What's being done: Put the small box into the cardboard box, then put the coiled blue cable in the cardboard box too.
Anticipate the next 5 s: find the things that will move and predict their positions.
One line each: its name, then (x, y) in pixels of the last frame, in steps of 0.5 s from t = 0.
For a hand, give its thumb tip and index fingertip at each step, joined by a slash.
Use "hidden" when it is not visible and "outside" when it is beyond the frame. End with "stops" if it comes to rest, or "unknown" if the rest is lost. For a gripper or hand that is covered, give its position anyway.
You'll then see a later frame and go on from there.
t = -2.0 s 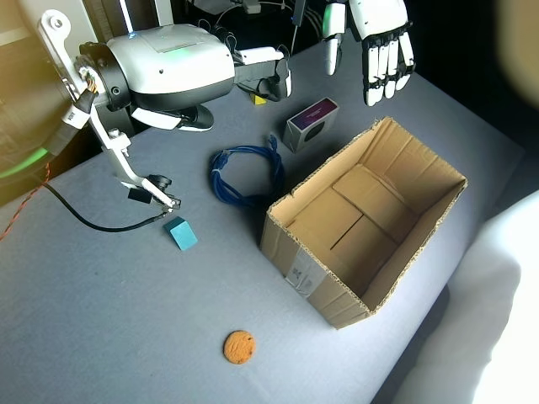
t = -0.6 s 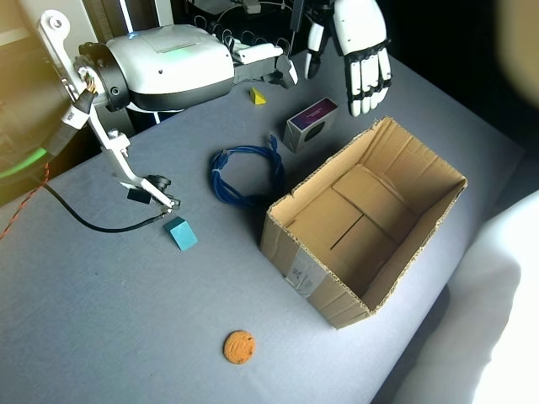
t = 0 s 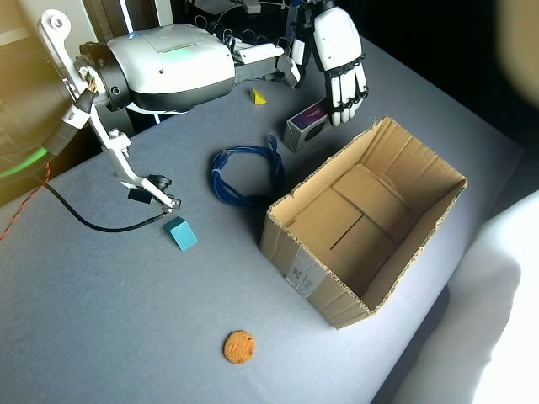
small white and purple box: (311, 125) (309, 124) (304, 120) (304, 120) (302, 116) (318, 110) (365, 102) (404, 97) (409, 106) (414, 115) (410, 126)
right robot hand: (296, 85)/(335, 125) (287, 95)/(326, 132) (282, 106)/(317, 144) (285, 110)/(314, 145) (289, 107)/(308, 137) (307, 103)/(325, 126) (349, 100)/(372, 119) (385, 98)/(410, 115) (393, 100)/(416, 120) (401, 103)/(422, 125) (400, 107)/(420, 131)

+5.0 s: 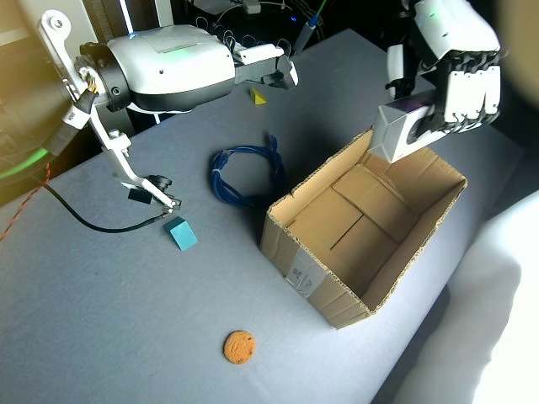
small white and purple box: (410, 126) (406, 128) (404, 136) (353, 189) stops
left robot hand: (190, 106)/(292, 88) (192, 107)/(291, 88) (192, 107)/(291, 88) (188, 103)/(286, 90) (177, 110)/(267, 117) (177, 137)/(252, 145) (182, 163)/(240, 169) (193, 165)/(240, 173) (205, 167)/(240, 178) (210, 173)/(245, 185) (212, 175)/(246, 190)
right robot hand: (400, 107)/(420, 131) (395, 109)/(417, 134) (396, 117)/(434, 157) (393, 122)/(461, 151) (397, 100)/(447, 130) (379, 85)/(409, 114) (357, 71)/(369, 100) (341, 56)/(345, 86) (324, 40)/(322, 72) (328, 40)/(324, 72) (326, 45)/(323, 77)

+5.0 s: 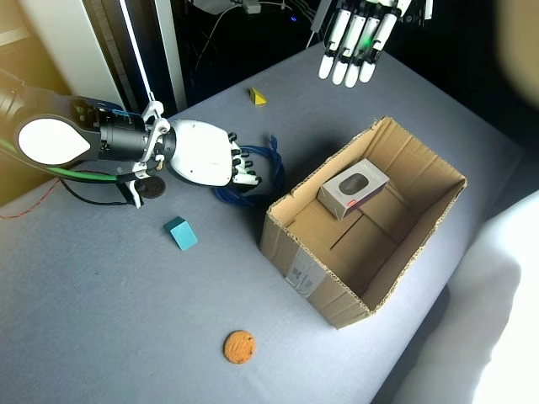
coiled blue cable: (248, 174) (248, 174) (230, 158) (216, 132) (244, 103) (284, 96) (317, 99) (345, 113) (366, 133) (376, 146) (385, 156)
left robot hand: (212, 175)/(246, 190) (211, 174)/(243, 189) (210, 174)/(221, 177) (191, 158)/(204, 155) (214, 138)/(229, 125) (251, 138)/(264, 122) (279, 144)/(294, 127) (299, 157)/(318, 145) (316, 172)/(336, 166) (325, 183)/(354, 183) (332, 194)/(372, 198)

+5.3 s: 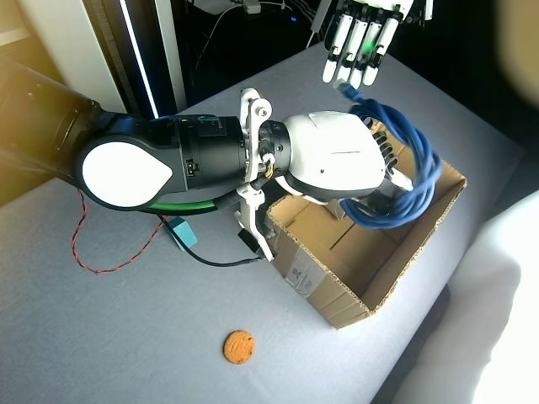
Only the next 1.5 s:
coiled blue cable: (390, 162) (381, 182) (372, 201) (366, 212)
left robot hand: (336, 200)/(382, 208) (322, 180)/(377, 183) (308, 160)/(372, 157) (299, 148)/(369, 142)

